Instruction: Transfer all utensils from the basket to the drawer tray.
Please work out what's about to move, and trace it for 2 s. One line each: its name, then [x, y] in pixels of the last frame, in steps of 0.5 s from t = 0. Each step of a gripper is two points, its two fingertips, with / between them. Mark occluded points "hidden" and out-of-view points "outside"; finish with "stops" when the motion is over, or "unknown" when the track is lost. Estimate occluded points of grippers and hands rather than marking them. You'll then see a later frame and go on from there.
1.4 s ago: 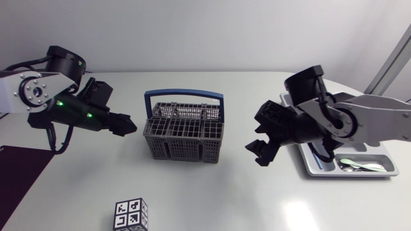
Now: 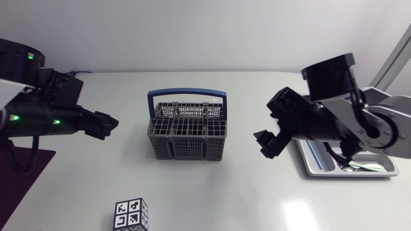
robot's left gripper: [100, 116]/[120, 123] [68, 112]/[99, 123] [48, 115]/[85, 129] [49, 130]/[87, 140] [54, 142]/[90, 145]
robot's right gripper: [254, 137]/[272, 117] [304, 121]/[335, 101] [327, 129]/[367, 116] [326, 139]/[366, 134] [324, 143]/[360, 143]

